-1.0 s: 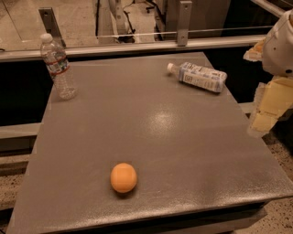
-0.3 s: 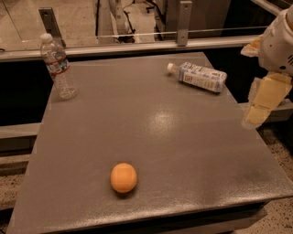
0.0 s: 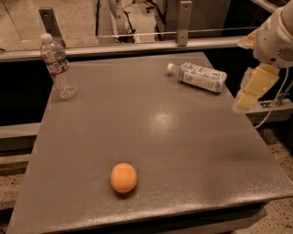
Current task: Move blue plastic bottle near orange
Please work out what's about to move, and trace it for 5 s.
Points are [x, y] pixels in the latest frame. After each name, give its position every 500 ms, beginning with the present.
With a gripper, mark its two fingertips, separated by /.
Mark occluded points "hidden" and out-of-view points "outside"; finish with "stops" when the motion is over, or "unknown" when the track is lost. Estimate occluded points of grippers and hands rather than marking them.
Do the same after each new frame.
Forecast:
blue-labelled plastic bottle: [199, 77] [199, 77] [199, 77] [198, 77] [197, 76] [196, 75] [192, 71] [191, 72] [185, 75] [165, 82] [146, 89]
robot gripper with yellow fingers: [237, 110]/[239, 44] [225, 93]/[235, 37] [214, 84]/[228, 39] [207, 86]/[220, 50] [201, 88]/[211, 60] [195, 87]/[203, 66] [193, 79]/[197, 62] [192, 79]/[196, 62] [186, 82]/[190, 64] [169, 91]/[171, 71] [151, 99]/[151, 78]

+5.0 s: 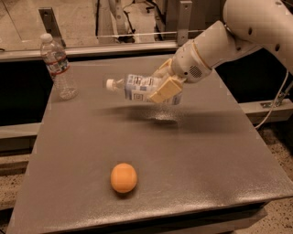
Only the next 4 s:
blue-labelled plastic bottle: [146, 89] [139, 106] [136, 120] [135, 130] [136, 138] [138, 144] [139, 146] stops
robot gripper with yellow fingers: [151, 99]/[151, 78] [144, 118]/[143, 94] [141, 132]/[141, 107] [141, 143]/[140, 117] [142, 152]/[141, 123] [143, 159]/[142, 129] [155, 164]/[152, 121] [173, 167]/[166, 107] [201, 145]/[194, 81]

